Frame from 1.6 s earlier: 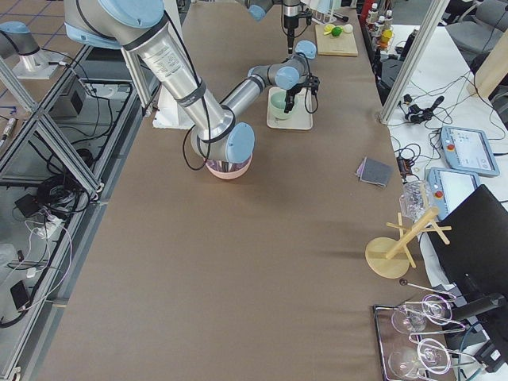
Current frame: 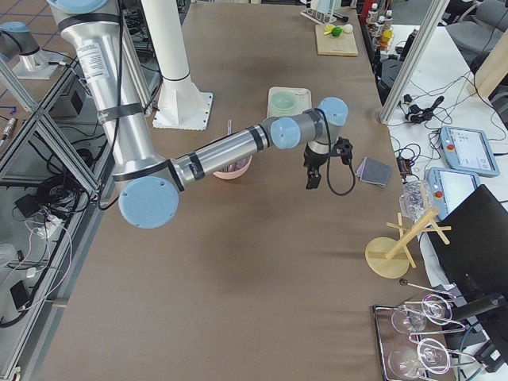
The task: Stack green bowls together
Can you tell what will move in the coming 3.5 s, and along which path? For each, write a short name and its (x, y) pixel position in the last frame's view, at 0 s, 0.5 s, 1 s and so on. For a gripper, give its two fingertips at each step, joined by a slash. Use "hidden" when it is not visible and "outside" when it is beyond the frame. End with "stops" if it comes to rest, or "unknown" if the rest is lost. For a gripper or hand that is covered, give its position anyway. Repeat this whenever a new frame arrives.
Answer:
robot's left gripper: outside/(306, 7) outside/(300, 2) outside outside stops
robot's right gripper: (303, 188)/(307, 211) (283, 235)/(283, 262) (274, 250)/(273, 279) (282, 245)/(280, 274) (284, 243)/(281, 272) (284, 242)/(282, 270) (284, 241)/(282, 270) (283, 238)/(281, 266)

